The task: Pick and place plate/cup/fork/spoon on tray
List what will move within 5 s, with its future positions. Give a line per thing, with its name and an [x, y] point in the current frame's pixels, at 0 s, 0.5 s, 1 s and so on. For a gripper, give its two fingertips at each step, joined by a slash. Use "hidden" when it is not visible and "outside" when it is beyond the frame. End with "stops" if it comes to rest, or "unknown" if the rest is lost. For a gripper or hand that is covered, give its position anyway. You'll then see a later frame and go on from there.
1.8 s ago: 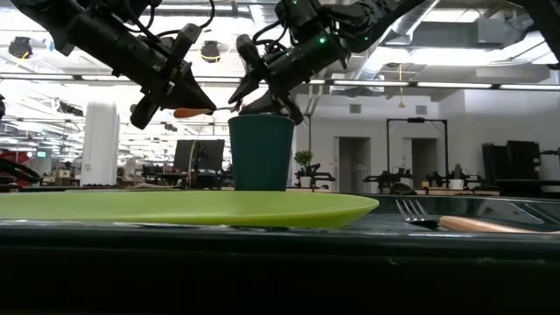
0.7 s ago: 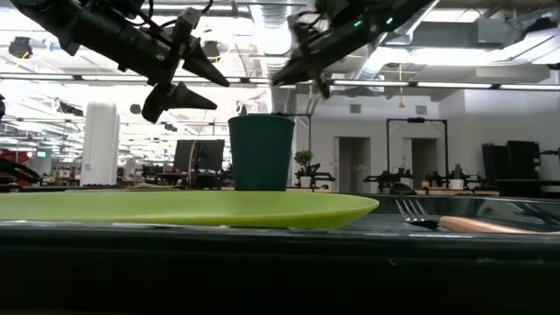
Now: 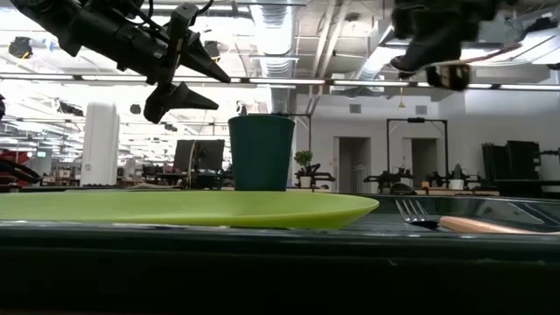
metal spoon with wooden handle: [448, 60] [482, 138] [506, 202] [505, 207] [503, 211] [502, 215] [500, 216] [490, 217] stops
robot's left gripper: [218, 105]/[229, 82] [218, 105]/[229, 83] [218, 105]/[229, 83] [217, 105]/[229, 84] [217, 106]/[229, 84] [217, 106]/[229, 85] [217, 107]/[229, 87] [217, 107]/[229, 87] [218, 77]/[227, 55] [192, 2]/outside [194, 32]/[189, 7]
robot's right gripper: [400, 70]/[400, 70] [453, 144]/[453, 145] [466, 194]/[467, 195] [473, 212]/[476, 218] [469, 207]/[475, 220] [462, 193]/[473, 219] [459, 192]/[472, 218] [451, 156]/[462, 181] [377, 48]/[377, 76] outside outside

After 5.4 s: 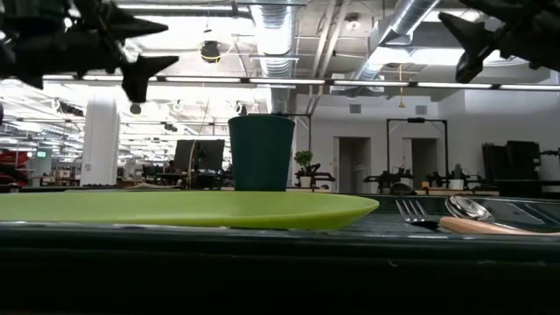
robot's left gripper: [178, 55]/[169, 29] [172, 76]/[166, 52] [172, 94]/[171, 74] [165, 126]/[168, 108] [173, 74]/[166, 56] [172, 88]/[165, 74] [169, 114]/[168, 102] [157, 145]/[157, 135] [157, 145]/[157, 135] [158, 85]/[156, 70] [157, 99]/[156, 85]
robot's right gripper: outside/[441, 15] [451, 24]/[436, 43] [448, 50]/[434, 67] [449, 72]/[435, 87] [464, 16]/[444, 35] [471, 34]/[451, 49] [469, 63]/[450, 77] stops

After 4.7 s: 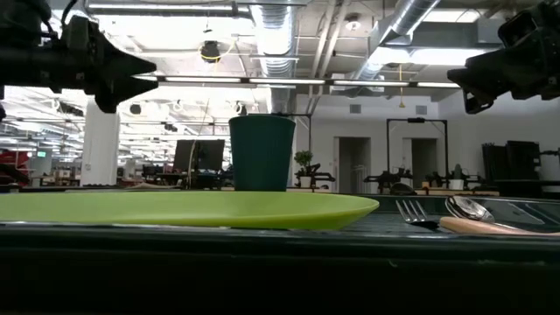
robot's left gripper: [158, 85]/[156, 70] [157, 99]/[156, 85] stops

